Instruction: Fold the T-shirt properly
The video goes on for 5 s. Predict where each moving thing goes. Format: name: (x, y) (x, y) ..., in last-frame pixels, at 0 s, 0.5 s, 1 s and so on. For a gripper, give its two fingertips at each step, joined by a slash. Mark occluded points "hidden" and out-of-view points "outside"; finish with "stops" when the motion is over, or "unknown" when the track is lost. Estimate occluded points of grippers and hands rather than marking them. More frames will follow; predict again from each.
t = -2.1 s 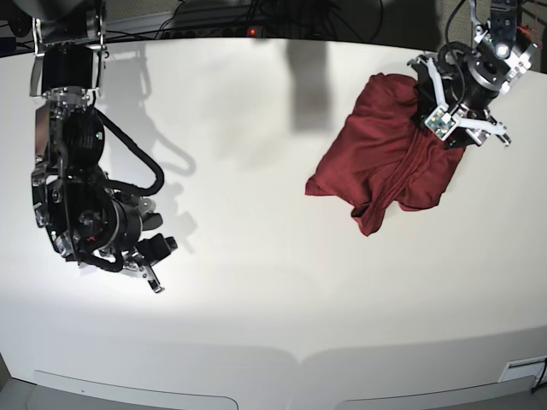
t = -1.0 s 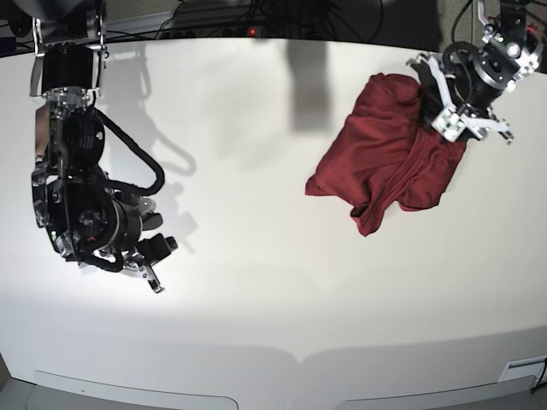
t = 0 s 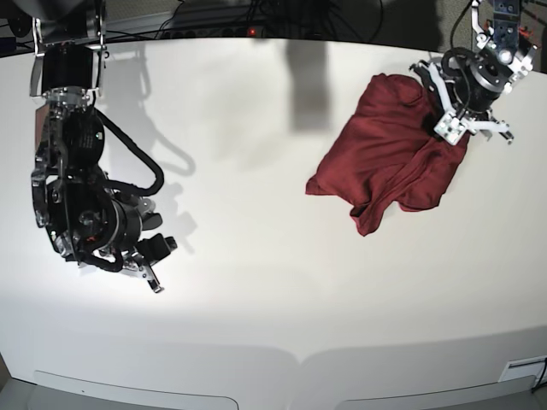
dark red T-shirt: (392, 150) (416, 149) (443, 144) (442, 144) (442, 144) (443, 144) (443, 144) (447, 153) stops
robot's left gripper: (437, 136)/(435, 135) (487, 141)/(485, 140) (512, 139)/(510, 138) (527, 172)/(521, 172) (477, 187)/(466, 181) (421, 178)/(404, 163) (429, 183)/(420, 176) (467, 233)/(466, 233) (469, 245)/(469, 245) (514, 242)/(500, 242) (524, 202)/(523, 202)

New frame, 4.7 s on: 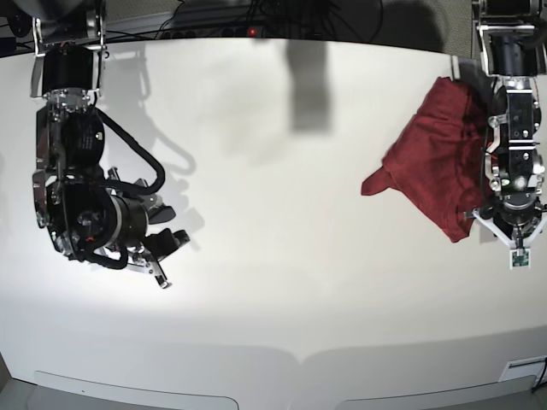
dark red T-shirt: (448, 155) (448, 155) (423, 164) (399, 174) (370, 170) (357, 165) stops
robot's left gripper: (516, 239)/(507, 240) (543, 157)/(543, 157) (503, 149)/(503, 149) (473, 196)/(473, 196) (414, 196)/(414, 196) (420, 193)/(420, 194) (496, 170)/(496, 170) (519, 76)/(519, 76) (509, 30)/(509, 30) outside outside
robot's right gripper: (241, 243)/(226, 260) (241, 243)/(226, 260) (242, 243)/(226, 260) (240, 241)/(225, 258) (240, 241)/(224, 258) (239, 241)/(224, 258) (239, 243)/(223, 260) (242, 168)/(228, 185) (200, 67)/(184, 85) outside outside

